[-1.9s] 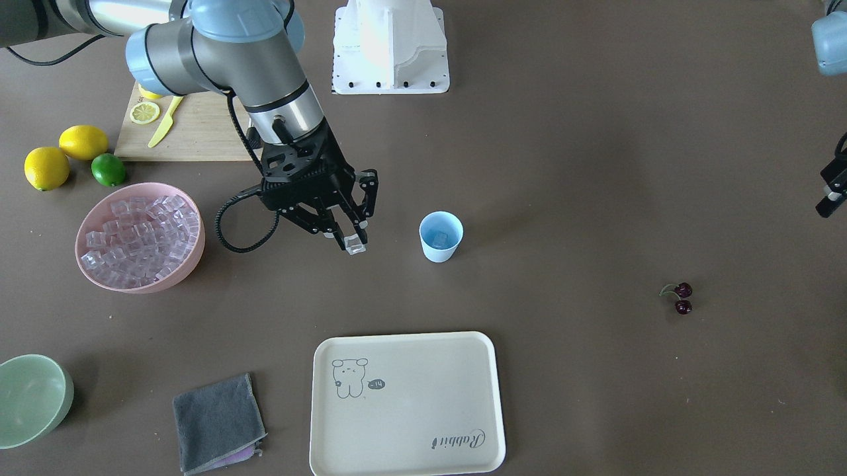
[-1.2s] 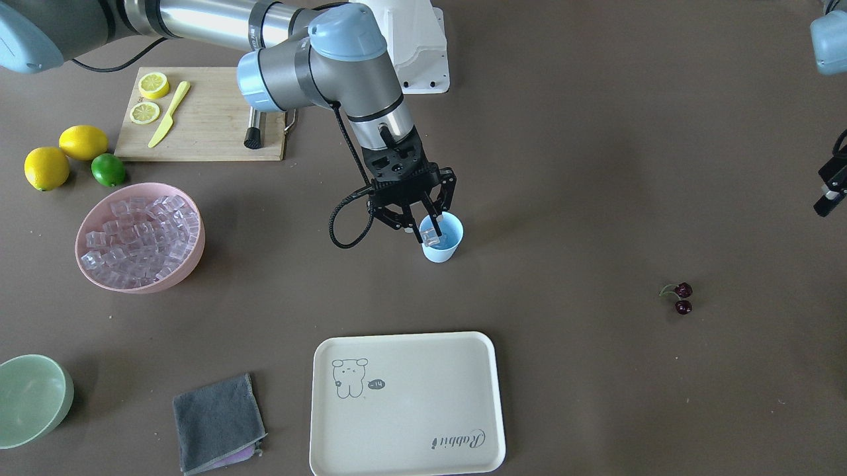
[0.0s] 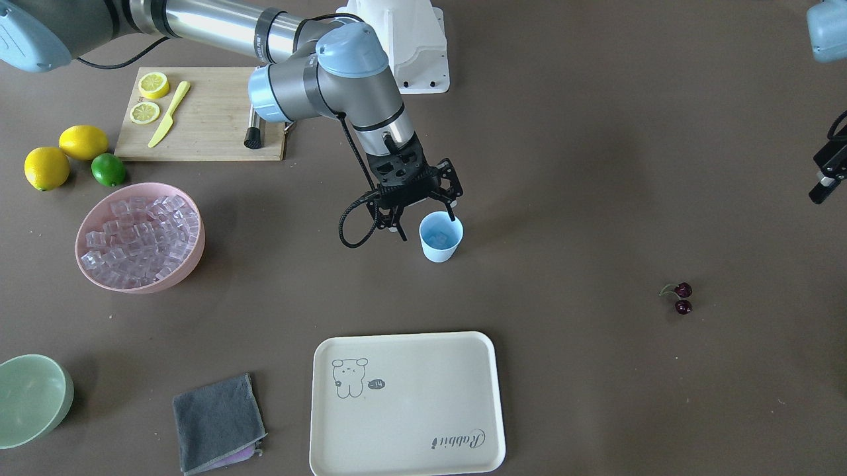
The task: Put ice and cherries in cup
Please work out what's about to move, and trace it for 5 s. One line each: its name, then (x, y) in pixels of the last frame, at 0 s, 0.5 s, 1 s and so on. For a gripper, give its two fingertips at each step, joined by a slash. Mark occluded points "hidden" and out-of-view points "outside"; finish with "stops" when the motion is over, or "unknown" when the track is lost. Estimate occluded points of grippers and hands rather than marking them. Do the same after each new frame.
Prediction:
pair of dark red cherries: (682, 297) (682, 297) (682, 297) (682, 297) (682, 297) (682, 297) (682, 297) (680, 298) (677, 298) (649, 290) (598, 274)
robot's left gripper: outside/(812, 201) (840, 237)/(774, 218) (777, 246)/(718, 230) (745, 270)/(689, 260) (735, 290)/(685, 283) (699, 289)/(654, 279) (697, 287)/(657, 277) (695, 287)/(662, 279) (682, 287)/(671, 284) (671, 287)/(660, 283) (610, 260)/(599, 255)
robot's right gripper: (450, 220)/(409, 237) (394, 247)/(339, 266) (209, 279)/(141, 295) (33, 270)/outside outside outside outside outside outside outside outside

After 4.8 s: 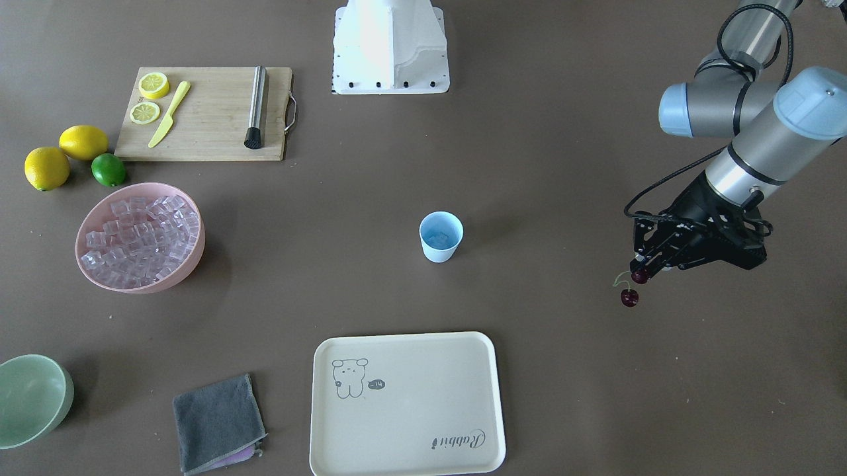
pair of dark red cherries: (633, 286) (552, 257) (476, 231) (456, 229) (440, 228) (441, 231) stops
robot's left gripper: (643, 273)/(631, 269) (552, 240)/(542, 234) (485, 219)/(475, 213) (459, 208)/(450, 202) (460, 209)/(445, 198) (513, 232)/(470, 206) (635, 253)/(586, 233) (760, 251)/(708, 234) outside/(807, 238) outside outside

